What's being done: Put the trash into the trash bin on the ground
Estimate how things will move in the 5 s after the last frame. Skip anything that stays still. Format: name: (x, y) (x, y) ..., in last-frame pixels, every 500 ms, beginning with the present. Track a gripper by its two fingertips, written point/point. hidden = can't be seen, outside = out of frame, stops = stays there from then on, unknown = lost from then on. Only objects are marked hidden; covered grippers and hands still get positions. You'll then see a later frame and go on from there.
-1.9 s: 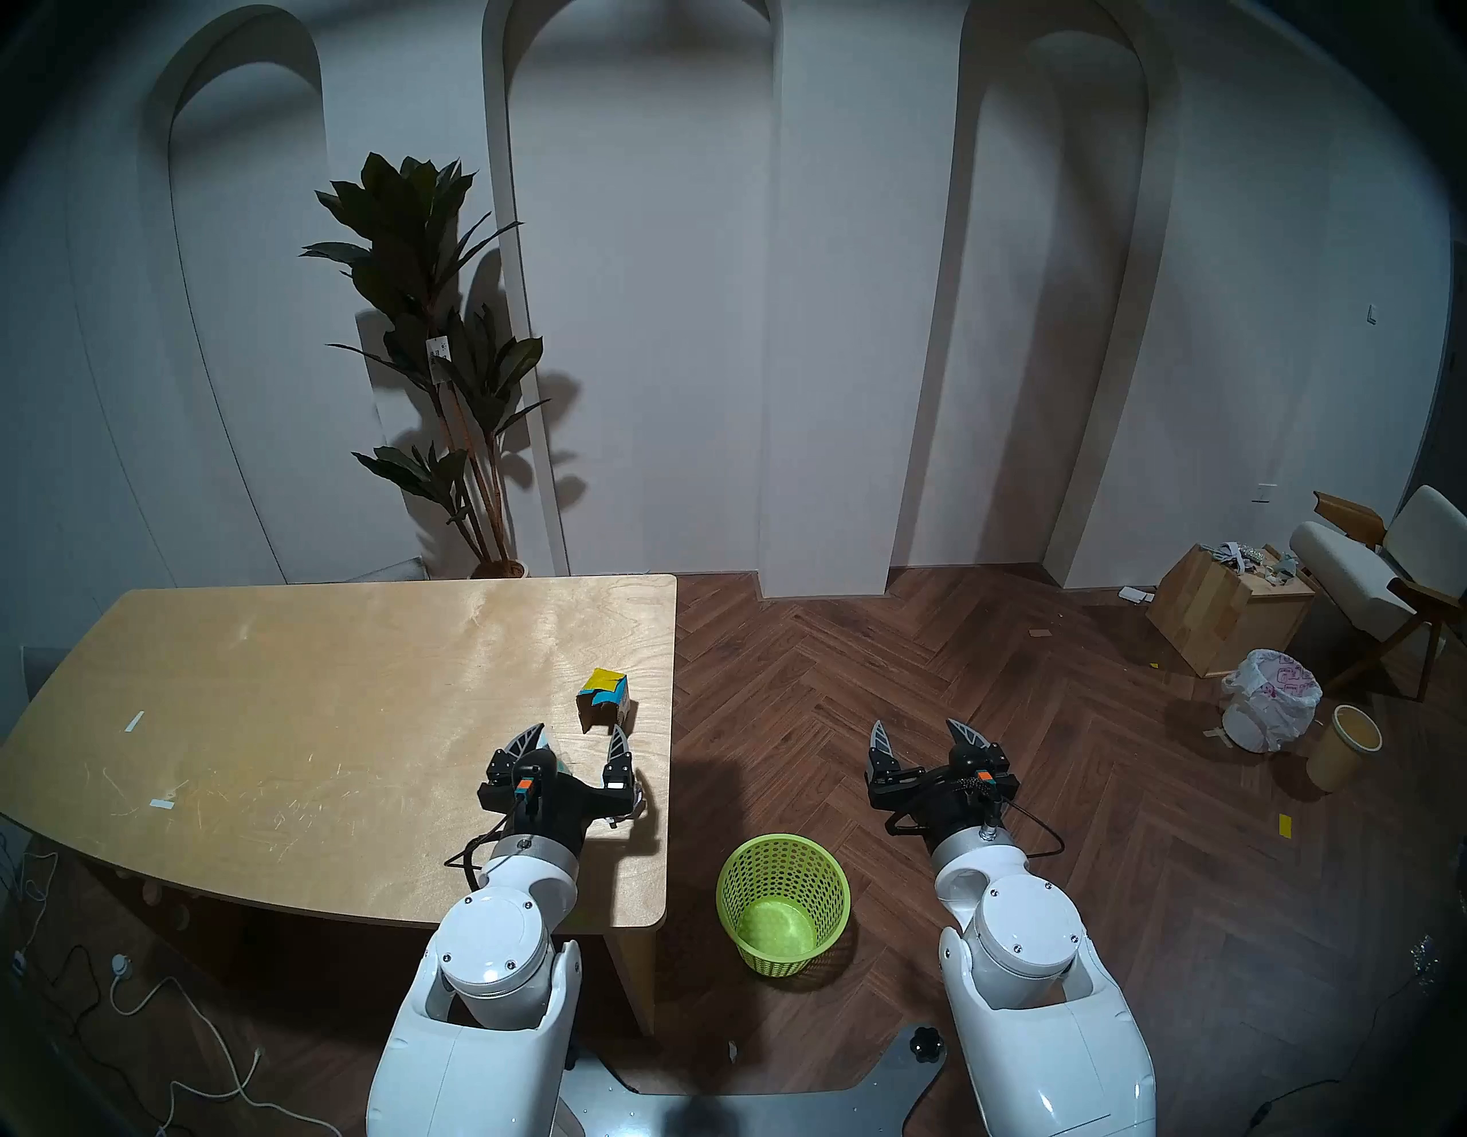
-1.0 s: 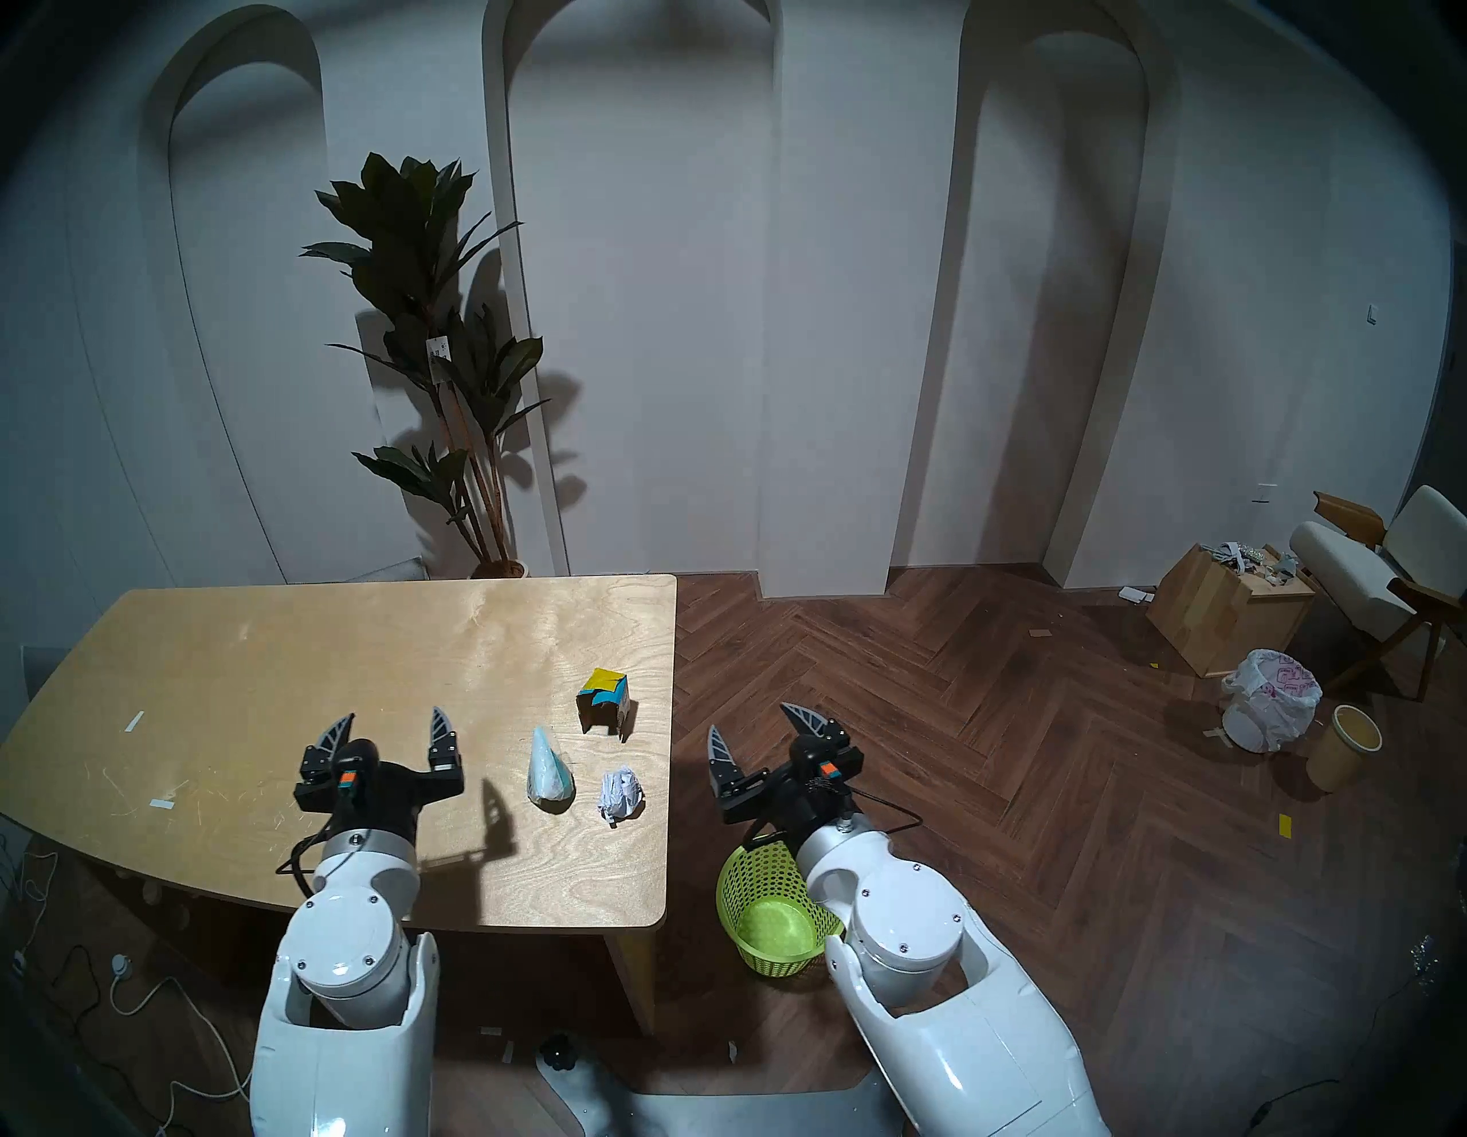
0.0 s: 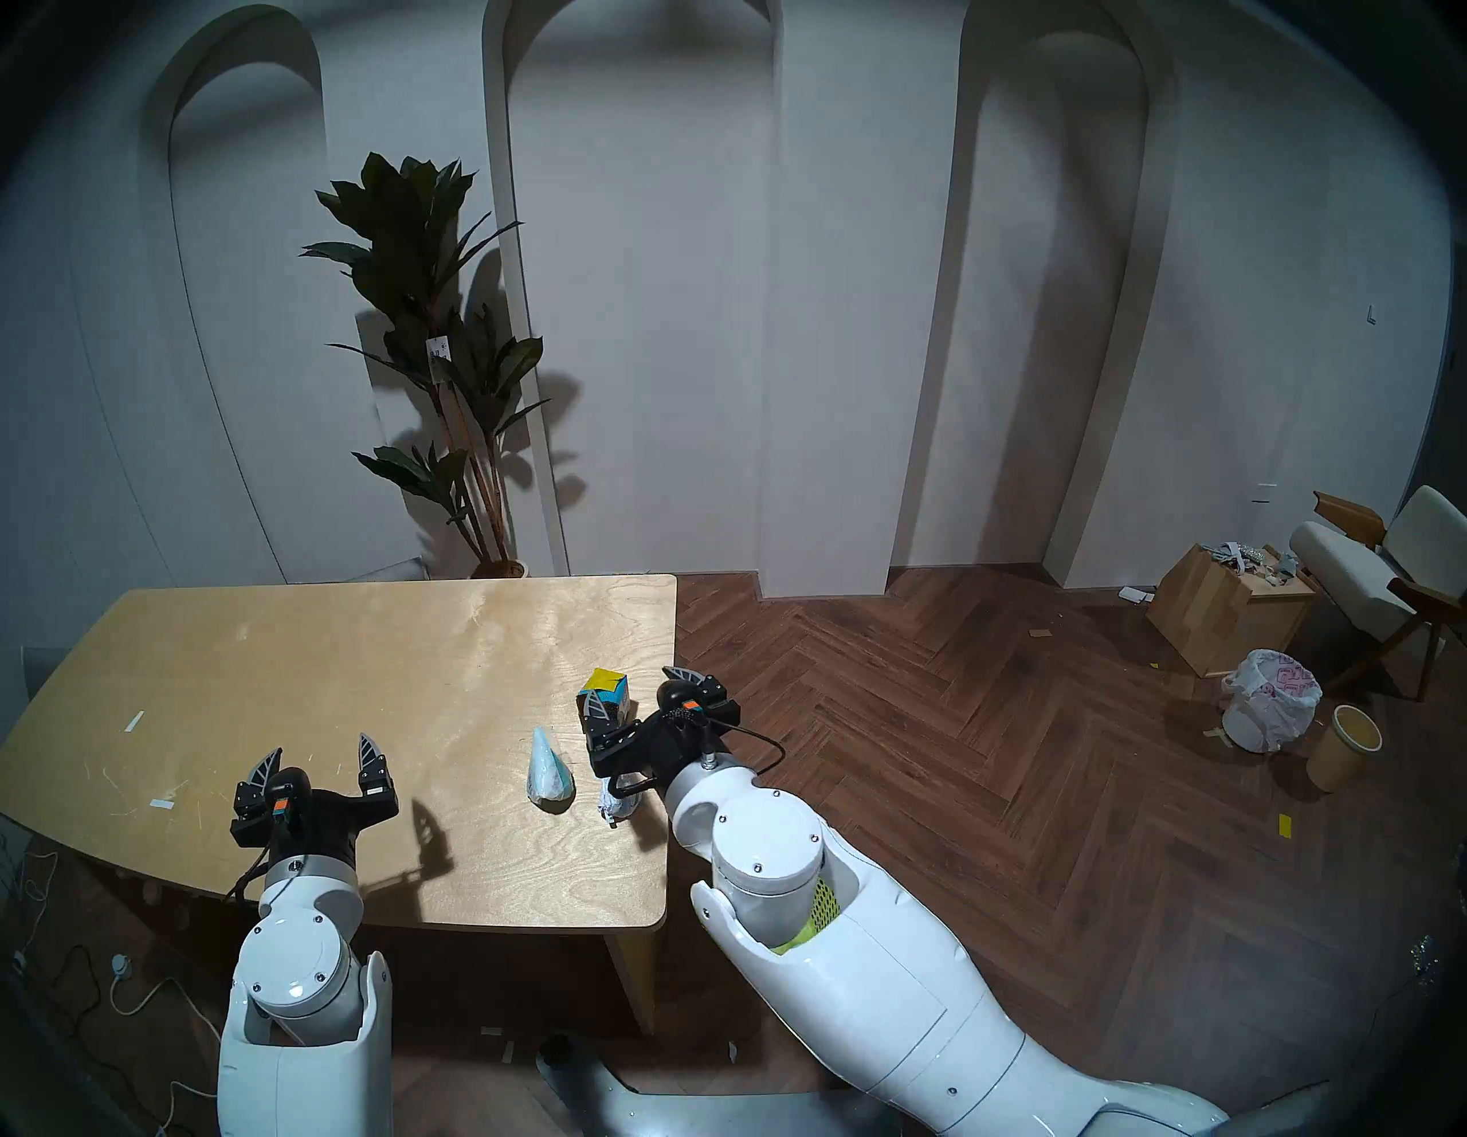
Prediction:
small yellow and blue cardboard box: (603, 699) (603, 699) (603, 699) (603, 696) (597, 662) (631, 655) (694, 681) (757, 707) (779, 721) (774, 726) (768, 736)
robot's right gripper: (654, 673)/(586, 696) (637, 692)/(571, 709) (634, 693)/(570, 701) (628, 696)/(565, 699) (619, 692)/(585, 690) (645, 619)/(644, 618) (753, 646)/(751, 646) (792, 711)/(790, 711) (789, 737)/(787, 737) (786, 739)/(784, 738) (794, 743)/(772, 741)

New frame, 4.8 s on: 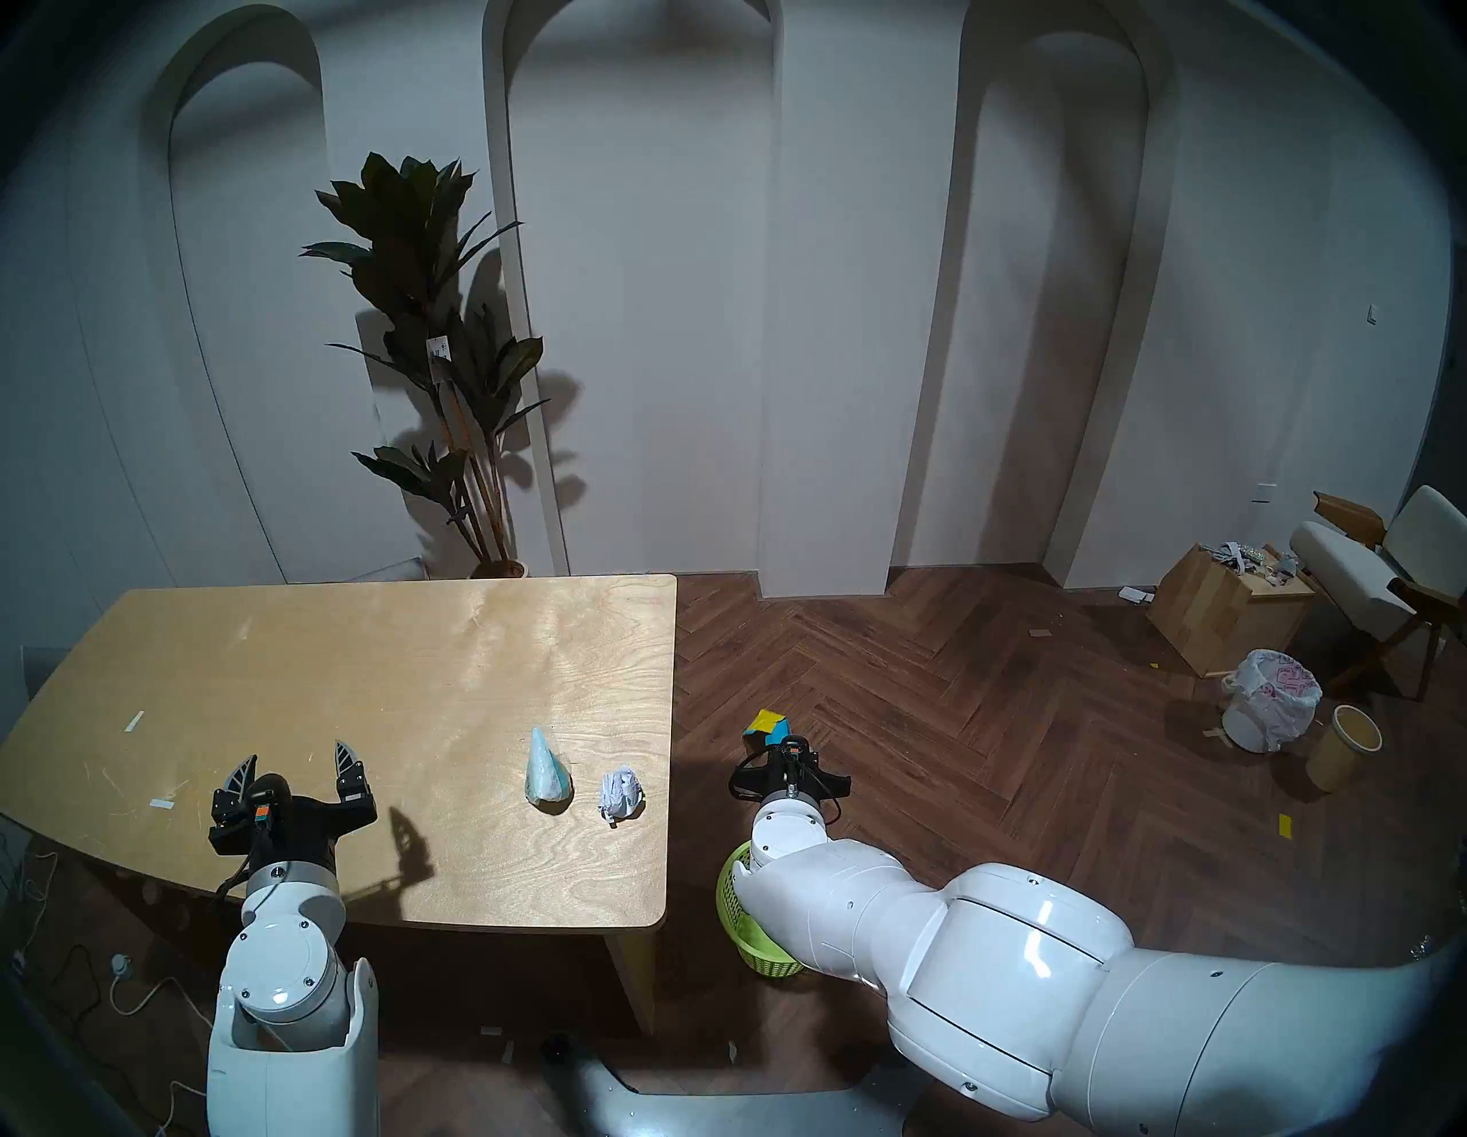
small yellow and blue cardboard box: (768, 736) hidden hidden hidden (775, 915) stops
robot's left gripper: (244, 766)/(324, 750) (244, 766)/(324, 750) (244, 765)/(324, 750) (244, 765)/(324, 750) (246, 765)/(327, 749) (335, 737)/(414, 726) (428, 712)/(505, 710) (462, 699)/(537, 704) (474, 697)/(547, 706) (479, 697)/(551, 708) (480, 709)/(551, 723)
robot's right gripper: (788, 742)/(780, 742) (801, 744)/(773, 740) (827, 755)/(773, 746) (828, 759)/(775, 748) (859, 708)/(804, 702) (985, 708)/(928, 699) (1101, 706)/(1042, 690) (1164, 699)/(1105, 683) (1090, 732)/(1031, 722) (1073, 770)/(1014, 765) (1054, 783)/(995, 782)

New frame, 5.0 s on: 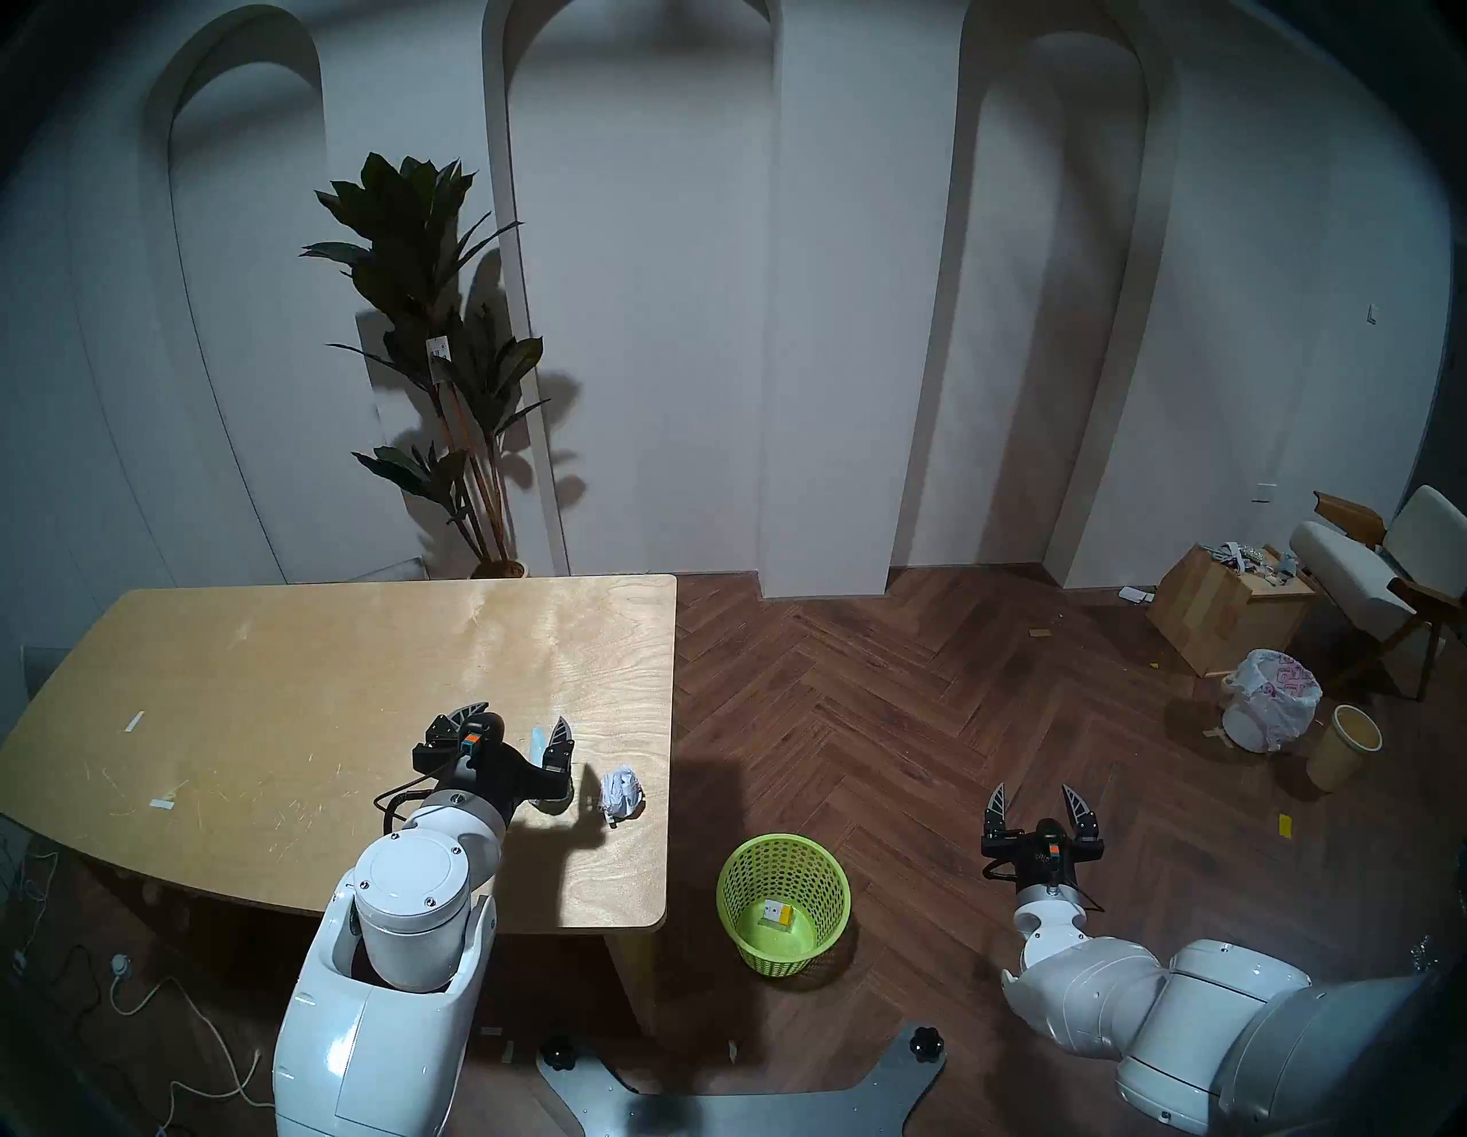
light blue crumpled wrapper: (548, 770) (544, 768) (540, 766) (536, 763) (544, 735) (585, 683) (636, 662) (679, 664) (723, 666) (752, 670) (771, 675)
robot's left gripper: (480, 709)/(551, 723) (488, 733)/(557, 748) (496, 756)/(563, 772) (520, 779)/(543, 784) (532, 768)/(538, 769) (567, 697)/(573, 698) (644, 667)/(650, 668) (699, 678)/(704, 680) (721, 684)/(726, 686) (750, 682)/(755, 685) (771, 688)/(776, 691)
robot's right gripper: (1054, 783)/(995, 782) (1043, 787)/(985, 789) (1038, 787)/(980, 790) (1033, 785)/(976, 788) (1029, 781)/(972, 785) (1024, 777)/(968, 781) (1019, 772)/(963, 776) (1016, 767)/(961, 770) (1020, 765)/(965, 765) (1030, 768)/(976, 764) (1049, 777)/(996, 767)

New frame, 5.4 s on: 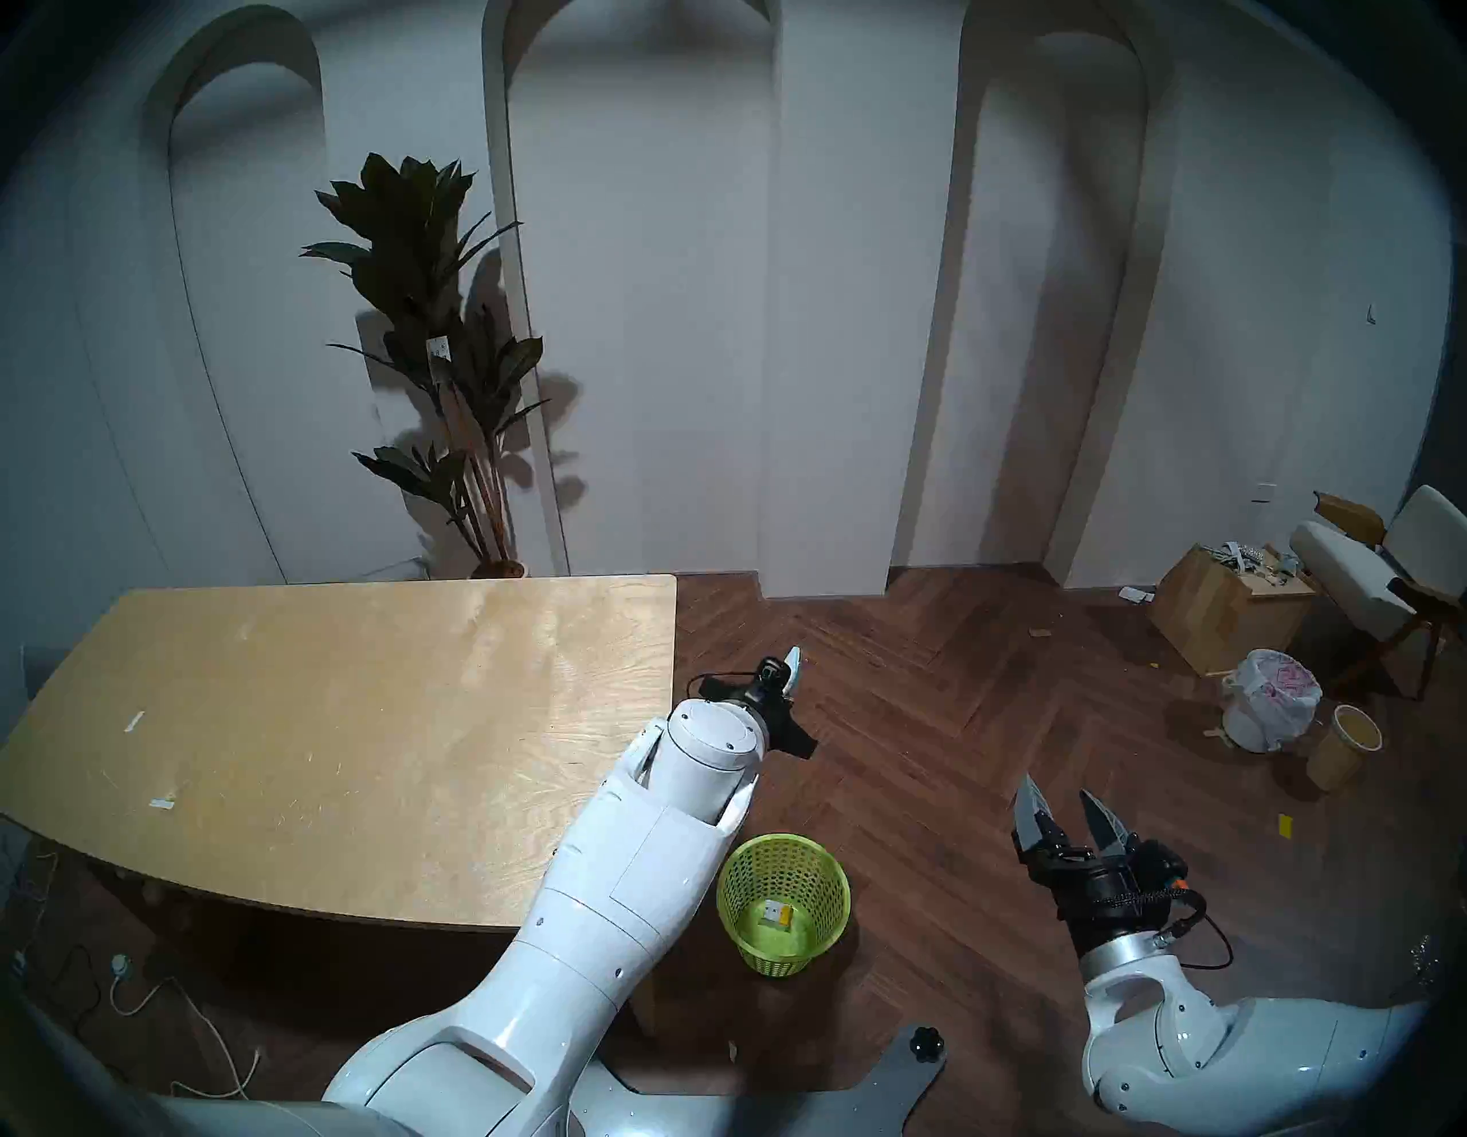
light blue crumpled wrapper: (786, 679) (789, 672) (792, 665) (789, 666) (792, 671) (805, 682) (800, 736) (775, 910) (787, 944) stops
robot's left gripper: (774, 694)/(779, 696) (777, 687)/(781, 690) (780, 677)/(787, 681) (776, 677)/(783, 682) (776, 683)/(784, 688) (770, 684)/(794, 697) (757, 688)/(803, 716) (751, 692)/(800, 722) (728, 618)/(780, 645) (634, 552)/(693, 574) (559, 554)/(622, 573)
robot's right gripper: (1070, 787)/(1016, 773) (1096, 807)/(1039, 785) (1134, 816)/(1065, 798) (1176, 806)/(1096, 795) (1190, 805)/(1107, 793) (1192, 804)/(1108, 791) (1193, 803)/(1108, 790) (1192, 802)/(1107, 789) (1189, 801)/(1104, 788) (1177, 800)/(1093, 791) (1211, 736)/(1131, 731)

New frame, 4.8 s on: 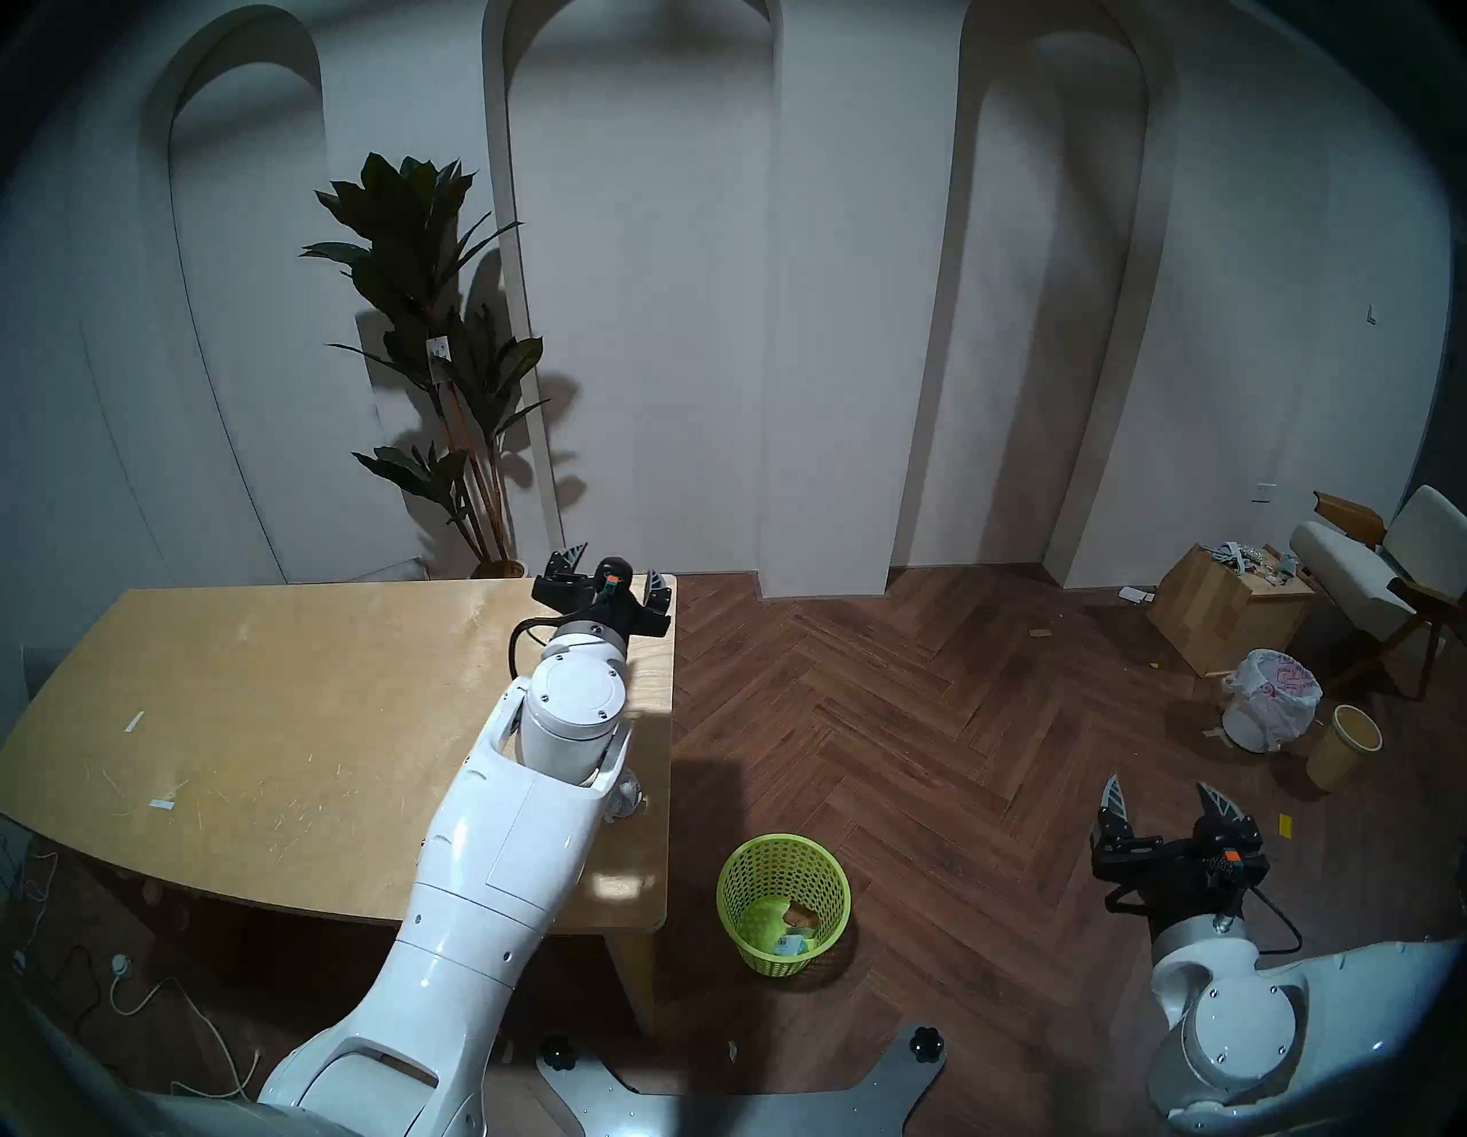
crumpled white paper ball: (621, 795) (621, 795) (621, 795) (621, 795) (621, 795) (621, 795) (621, 795) (621, 795) (621, 795) (610, 787) (589, 773)
robot's left gripper: (579, 549)/(640, 569) (533, 556)/(597, 574) (497, 560)/(565, 577) (482, 570)/(553, 585) (462, 586)/(534, 598) (443, 598)/(516, 609) (416, 602)/(491, 610) (374, 614)/(450, 620) (333, 644)/(409, 646) (316, 664)/(392, 665) (319, 668)/(395, 668)
robot's right gripper: (1187, 783)/(1106, 777) (1193, 693)/(1115, 691) (1110, 686)/(1037, 692) (990, 720)/(924, 735) (861, 753)/(800, 773) (778, 769)/(719, 792) (691, 777)/(631, 809) (642, 786)/(583, 823) (611, 775)/(554, 815) (589, 772)/(534, 811) (581, 764)/(525, 796)

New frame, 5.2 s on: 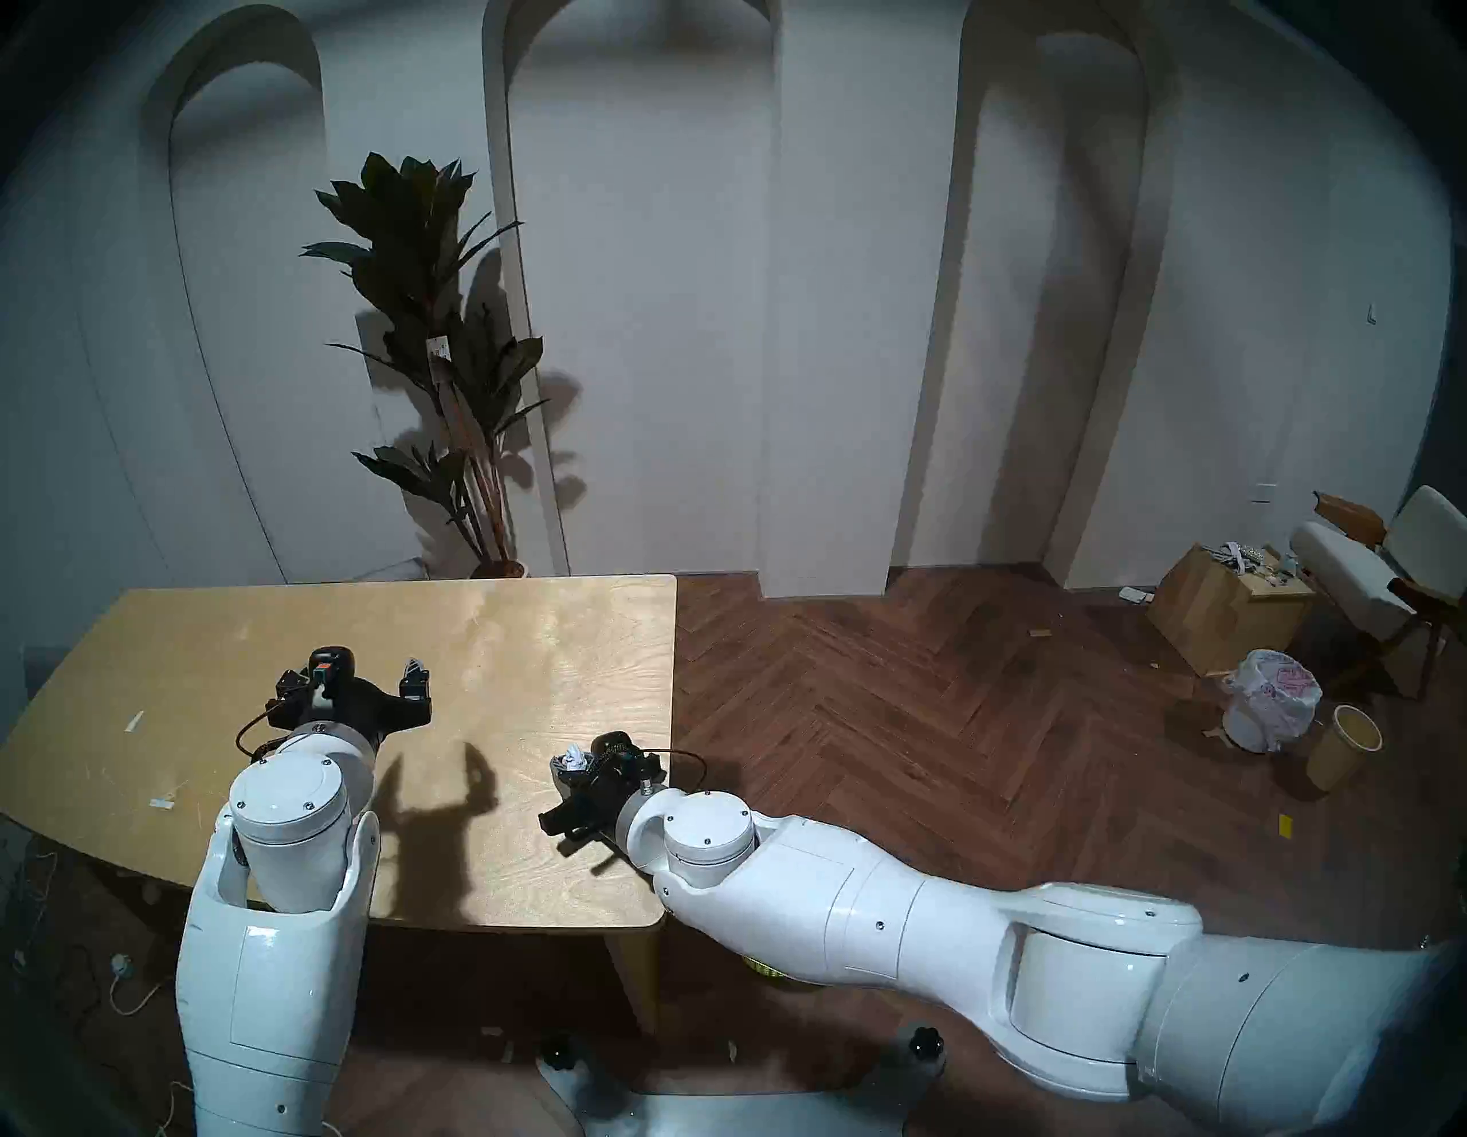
crumpled white paper ball: (578, 766) (605, 701) (705, 660) (784, 682) (794, 697) (779, 706) (787, 707) (795, 715) (782, 730) (765, 824) (770, 933)
robot's left gripper: (323, 666)/(399, 666) (344, 660)/(420, 661) (357, 651)/(432, 654) (347, 650)/(423, 652) (338, 675)/(415, 675) (302, 702)/(382, 698) (294, 683)/(374, 679) (295, 674)/(376, 671) stops
robot's right gripper: (557, 763)/(536, 774) (563, 691)/(552, 694) (674, 644)/(666, 646) (758, 672)/(750, 674) (769, 695)/(761, 697) (757, 701)/(749, 703) (765, 702)/(758, 704) (775, 710)/(767, 711) (775, 709)/(767, 710) (790, 708)/(756, 713) (806, 700)/(759, 707)

